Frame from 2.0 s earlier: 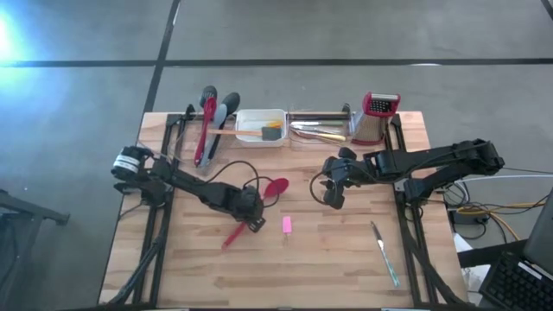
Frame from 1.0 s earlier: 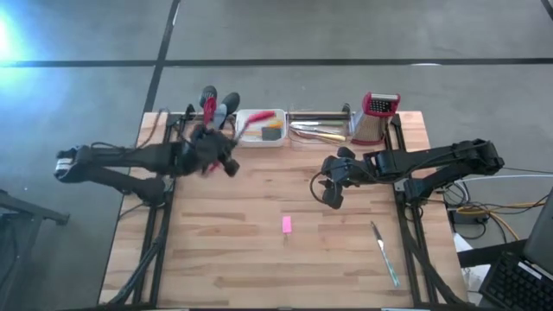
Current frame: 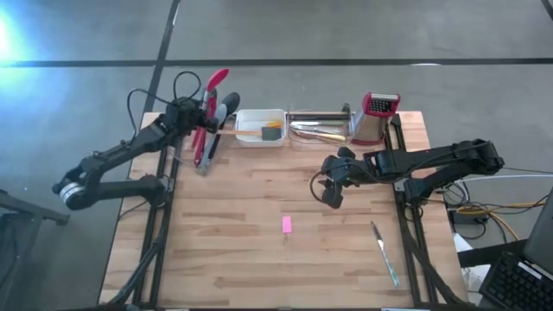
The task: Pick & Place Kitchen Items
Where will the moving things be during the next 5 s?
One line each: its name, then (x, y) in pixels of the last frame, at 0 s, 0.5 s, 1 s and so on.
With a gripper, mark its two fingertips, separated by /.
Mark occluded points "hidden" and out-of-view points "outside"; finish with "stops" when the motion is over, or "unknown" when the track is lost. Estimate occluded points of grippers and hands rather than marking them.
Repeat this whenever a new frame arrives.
red serving spoon: (207, 103) (207, 111) (209, 120) stops
robot's left gripper: (203, 110)/(205, 111) (201, 116)/(203, 117) (203, 125)/(205, 126) (198, 121)/(208, 126) (200, 113)/(211, 118) (214, 118)/(222, 124) (229, 126)/(234, 134) stops
robot's right gripper: (319, 182)/(322, 175) (319, 181)/(321, 175) (318, 181)/(321, 174) (318, 181)/(321, 174) (318, 182)/(321, 175) (356, 212)/(360, 207) (378, 251)/(384, 248) (388, 266)/(395, 262) (387, 268)/(392, 264) (392, 270)/(397, 267) (386, 265)/(390, 262)

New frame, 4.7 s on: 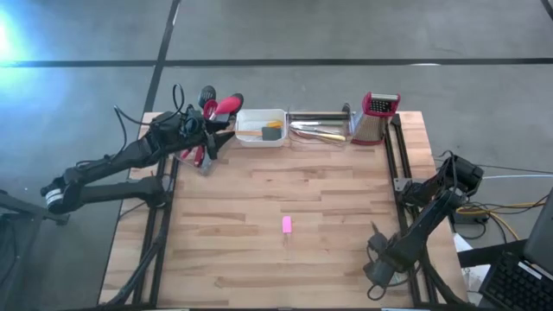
table knife with teal handle: (385, 255) (381, 255) (372, 253) (355, 230) (333, 176) (321, 120) (321, 115) (318, 125) (318, 127) stops
robot's right gripper: (391, 268)/(395, 265) (386, 264)/(387, 263) (375, 263)/(375, 263) (357, 241)/(357, 241) (340, 189)/(340, 189) (329, 129)/(329, 128) (329, 122)/(329, 122) (329, 131)/(330, 130) (330, 135)/(330, 134) (329, 133)/(329, 130) (329, 128)/(330, 124)

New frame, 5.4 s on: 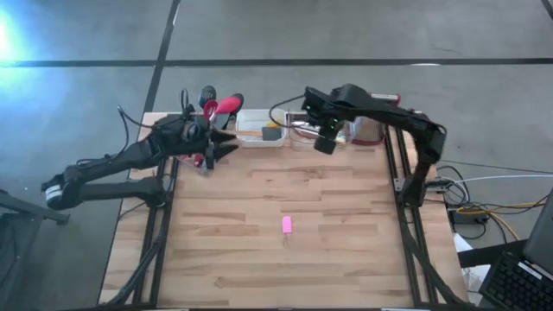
robot's left gripper: (236, 136)/(238, 145) (261, 185)/(258, 199) (279, 211)/(273, 224) (277, 202)/(281, 214) (278, 209)/(286, 213) (276, 218)/(283, 223) (282, 226)/(289, 231) (282, 225)/(289, 229) (284, 220)/(296, 227) (278, 222)/(290, 229) (281, 216)/(293, 224)
robot's right gripper: (326, 133)/(327, 130) (344, 135)/(346, 132) (347, 140)/(350, 136) (349, 146)/(351, 143) stops

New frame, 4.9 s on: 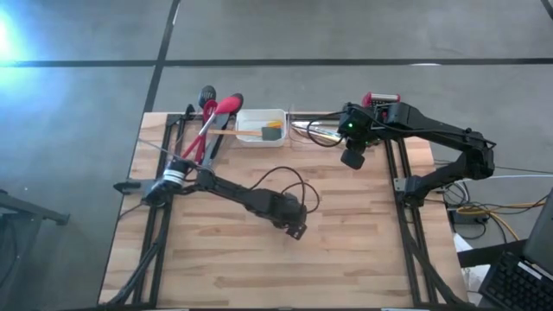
pink spatula with clear handle: (288, 236) (288, 236) (288, 236) (288, 236) (288, 236) (288, 236) (288, 236) (287, 235) (282, 232) (276, 220) (271, 203)
robot's left gripper: (282, 220)/(294, 228) (286, 217)/(298, 225) (285, 225)/(297, 233) (280, 224)/(291, 233) (274, 218)/(285, 227) (274, 217)/(285, 226) (288, 219)/(299, 227) (285, 227)/(295, 235) (272, 222)/(281, 230) (277, 223)/(280, 226) (277, 196)/(279, 201)

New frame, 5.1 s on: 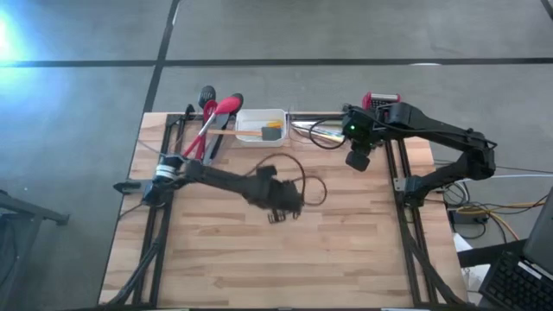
pink spatula with clear handle: (270, 200) (253, 172) (245, 172) (245, 172) (245, 172) (245, 172) (245, 172) (247, 166) (250, 154) (253, 136) (258, 120)
robot's left gripper: (275, 189)/(277, 193) (269, 139)/(269, 139) (252, 129)/(252, 130) (242, 154)/(242, 157) (247, 162)/(247, 175) (250, 166)/(250, 178) (251, 171)/(251, 183) (254, 172)/(254, 176) (256, 168)/(256, 170) (266, 134)/(266, 135) (269, 119)/(269, 121)
robot's right gripper: (355, 147)/(357, 142) (366, 152)/(369, 148) (376, 165)/(379, 161) (360, 166)/(362, 164) (348, 160)/(350, 157) (341, 158)/(343, 156) stops

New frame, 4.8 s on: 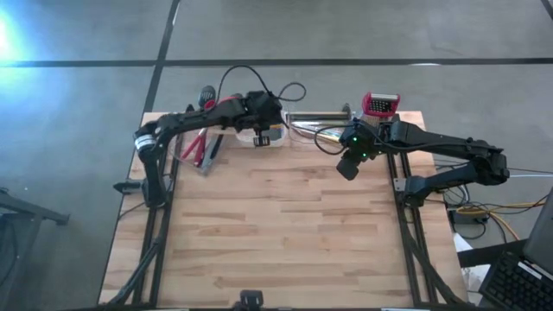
robot's left gripper: (265, 119)/(265, 121) (270, 119)/(270, 120) (270, 121)/(270, 122) (268, 118)/(268, 122) (282, 125)/(282, 127) (249, 185)/(249, 186) (222, 185)/(222, 185) (222, 186)/(222, 187) stops
robot's right gripper: (342, 159)/(344, 156) (342, 158)/(344, 156) (342, 158)/(344, 155) (342, 158)/(344, 155) (326, 151)/(327, 149) (327, 186)/(327, 185) (345, 186)/(345, 186) (352, 184)/(352, 184) (350, 186)/(350, 186) (348, 188)/(348, 188) (346, 189)/(346, 189)

